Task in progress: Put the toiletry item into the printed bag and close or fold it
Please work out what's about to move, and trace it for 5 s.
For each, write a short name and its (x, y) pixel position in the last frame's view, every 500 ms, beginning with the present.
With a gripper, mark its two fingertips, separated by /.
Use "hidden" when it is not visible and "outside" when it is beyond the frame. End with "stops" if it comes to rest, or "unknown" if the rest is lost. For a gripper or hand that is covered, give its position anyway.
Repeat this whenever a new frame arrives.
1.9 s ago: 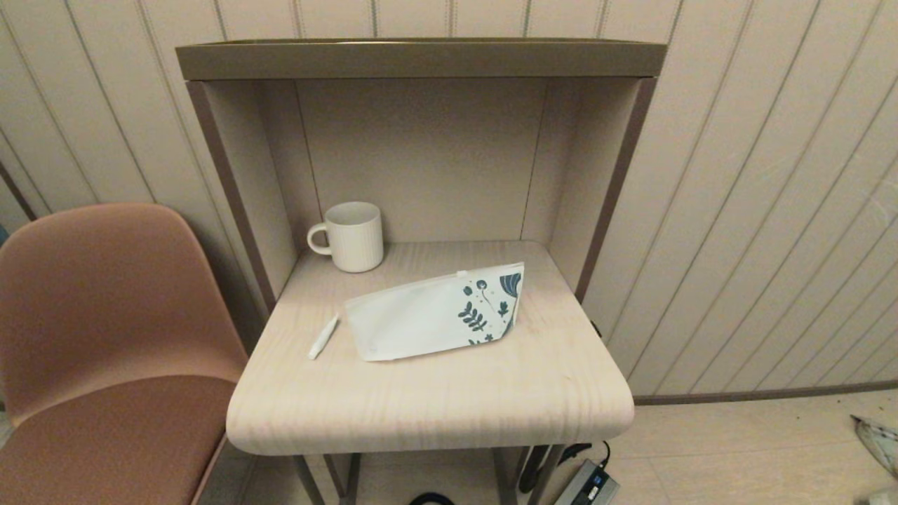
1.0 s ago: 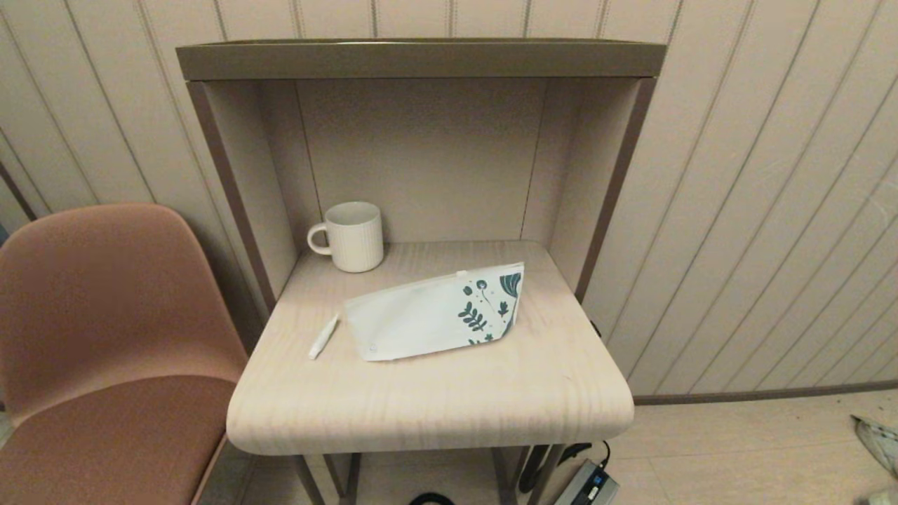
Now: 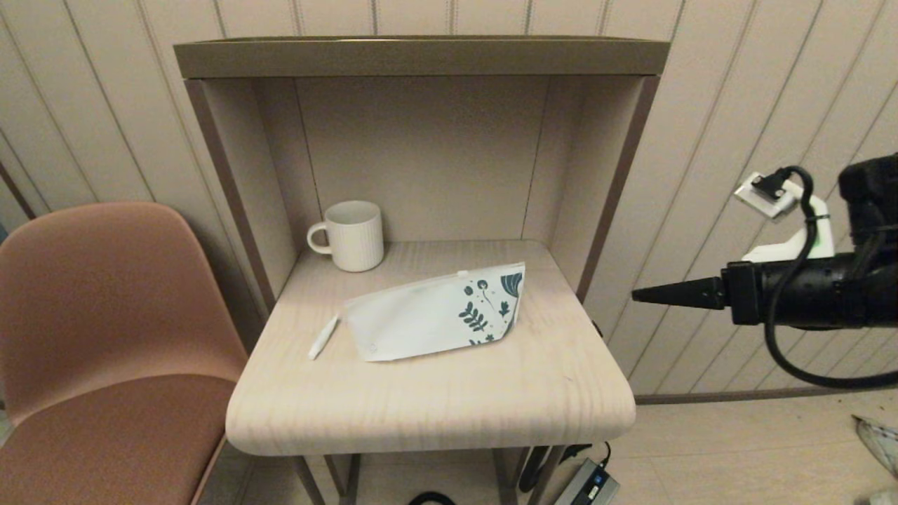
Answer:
white printed zip bag: (435, 311) (435, 311) (435, 311) (435, 311) (435, 311) (427, 315) (425, 315) (425, 315) (425, 317) (427, 306) (445, 291)
robot's right gripper: (634, 299)/(653, 298) (573, 303)/(587, 288) (544, 318)/(562, 290) (518, 304)/(543, 279) (489, 320)/(512, 289) (490, 339)/(507, 302) (485, 330)/(501, 294) (473, 322)/(490, 290) (474, 316)/(483, 298) (478, 309)/(478, 308) (494, 291)/(494, 290)

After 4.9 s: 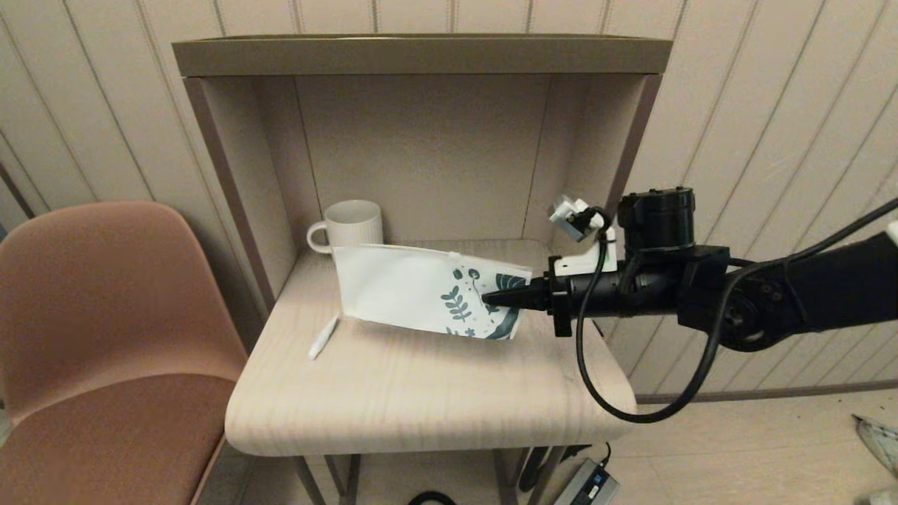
white printed zip bag: (429, 292) (487, 289) (484, 332) (477, 378) (466, 411) (420, 384) (401, 368) (410, 349) (408, 345) (404, 350) (402, 355)
robot's left gripper: outside outside (190, 188)/(190, 189) (345, 188)/(346, 188) (383, 200)/(392, 209) (404, 221)/(411, 247) (423, 227)/(406, 276) (426, 243)/(409, 296) (426, 231)/(410, 292) (432, 183)/(421, 222) (421, 184)/(427, 202)
robot's right gripper: (485, 299)/(485, 298) (542, 296)/(543, 295) (584, 359)/(585, 356) (563, 396)/(563, 393) (531, 410)/(531, 406) (494, 364)/(494, 361) (480, 368)/(481, 364) (490, 340)/(490, 337) (491, 335)/(491, 332) (486, 343)/(486, 340) (484, 346)/(485, 343)

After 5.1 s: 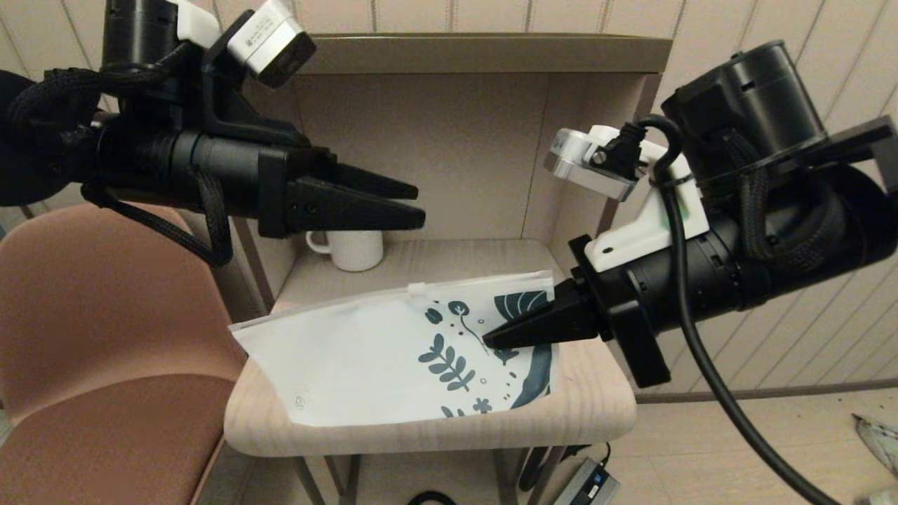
white printed zip bag: (401, 355) (396, 338) (390, 326) (416, 315) (424, 317) (411, 330) (406, 332) (403, 327) (401, 327) (400, 324) (398, 318)
robot's left gripper: (416, 188)/(423, 213) (400, 208)/(403, 277) (432, 215)/(434, 300) (434, 229)/(436, 313) (436, 221)/(441, 297) (434, 226)/(439, 303) (433, 225)/(438, 302) (432, 234)/(436, 311) (433, 229)/(437, 306) (433, 247)/(435, 279) (434, 256)/(434, 260)
robot's right gripper: (485, 347)/(485, 344) (483, 331)/(484, 328) (474, 321)/(475, 318) (497, 306)/(497, 304) (518, 319)/(518, 315) (504, 322)/(504, 318) (493, 329)/(494, 325) (493, 317)/(493, 313) (489, 320)/(489, 317) stops

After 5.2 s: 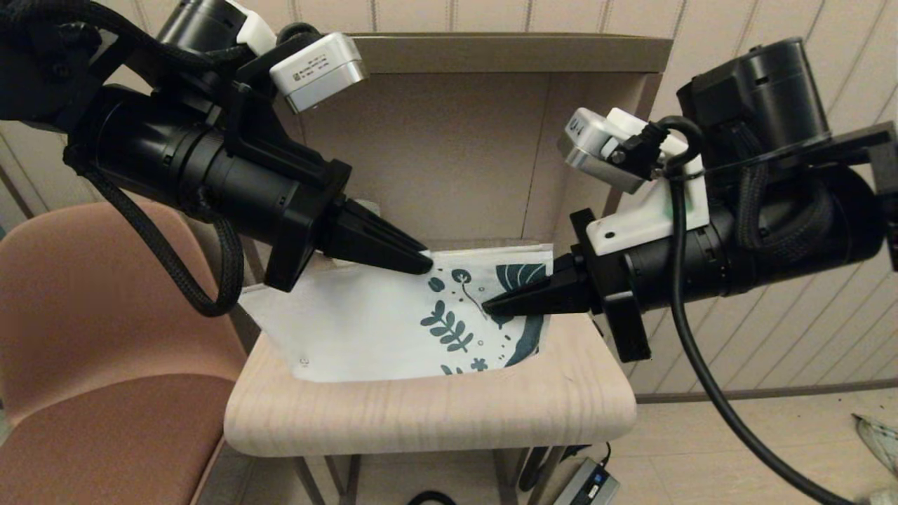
white printed zip bag: (397, 316) (420, 312) (431, 306) (449, 293) (464, 283) (469, 281) (466, 288) (463, 293) (463, 292) (456, 294) (449, 296)
robot's left gripper: (430, 258)/(430, 261) (402, 274)/(402, 277) (380, 285)/(380, 288) (367, 296)/(367, 300) (356, 308)/(356, 311) (345, 313)/(344, 317) (349, 306)/(348, 309) (352, 305)/(352, 308) (339, 303)/(339, 306) stops
robot's right gripper: (484, 313)/(485, 310) (495, 299)/(496, 296) (507, 288)/(508, 285) (522, 273)/(523, 270) (535, 256)/(535, 253) (540, 255)/(540, 252) (528, 262)/(528, 259) (515, 271)/(515, 268) (530, 266)/(530, 264) (528, 268)/(528, 265) (504, 268)/(504, 266)

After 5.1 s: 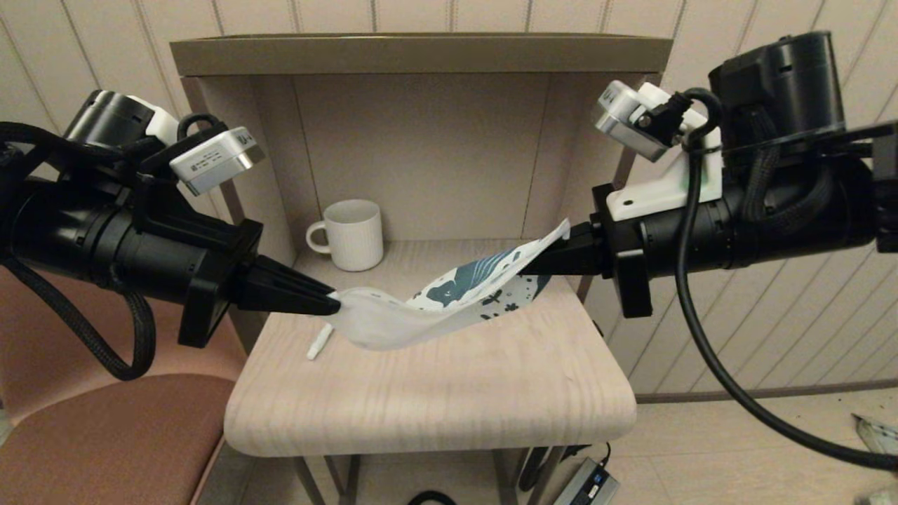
white printed zip bag: (448, 296) (443, 296) (441, 297) (442, 282) (443, 279) (442, 281) (441, 284) (431, 283) (460, 264) (493, 254) (514, 255)
robot's left gripper: (339, 299)/(339, 302) (325, 295)/(325, 298) (321, 293)/(321, 296) (333, 296)/(333, 299) (343, 300)/(343, 303) (348, 301)/(347, 304) (349, 302)/(349, 305) (352, 283)/(347, 324) (314, 246)/(312, 292) (283, 287)/(285, 328) (280, 309)/(293, 336)
robot's right gripper: (503, 268)/(504, 266) (516, 262)/(516, 260) (517, 264)/(518, 262) (498, 276)/(499, 274) (493, 273)/(493, 271) (495, 274)/(495, 272) (497, 275)/(497, 273) (498, 273)/(498, 271) (520, 263)/(521, 261) (553, 258)/(554, 257) (574, 260)/(574, 258)

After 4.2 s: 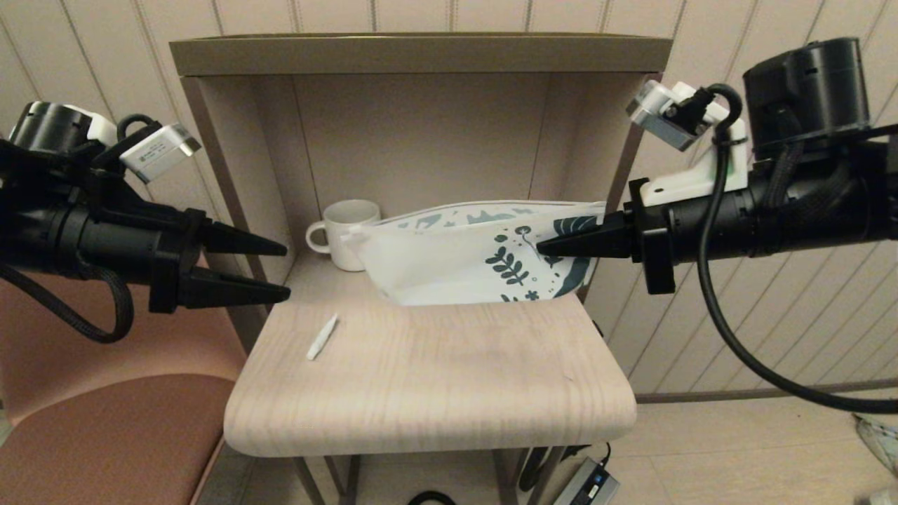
white printed zip bag: (480, 254) (501, 255) (522, 256) (542, 257) (545, 259) (549, 260) (550, 260) (551, 260) (556, 256) (563, 252) (562, 267)
small white toiletry tube: (324, 337) (324, 337) (324, 337) (324, 337) (324, 337) (324, 337) (324, 336) (323, 336) (321, 337) (322, 323) (321, 290)
robot's left gripper: (287, 249)/(288, 292) (288, 299)/(294, 337) (272, 304)/(290, 324) (278, 291)/(300, 301) (307, 287)/(320, 291) (298, 299)/(341, 311) (301, 306)/(354, 322) (302, 317)/(355, 333) (326, 321)/(332, 323) (333, 322)/(335, 323) (332, 275)/(334, 276)
robot's right gripper: (539, 251)/(539, 249) (561, 259)/(562, 257) (582, 261)/(583, 259) (608, 257)/(609, 255) (619, 255)/(619, 254) (620, 258)/(620, 257) (622, 260)/(622, 258) (620, 260)/(620, 258) (623, 258)/(623, 256) (630, 254)/(630, 252) (633, 265)/(633, 264)

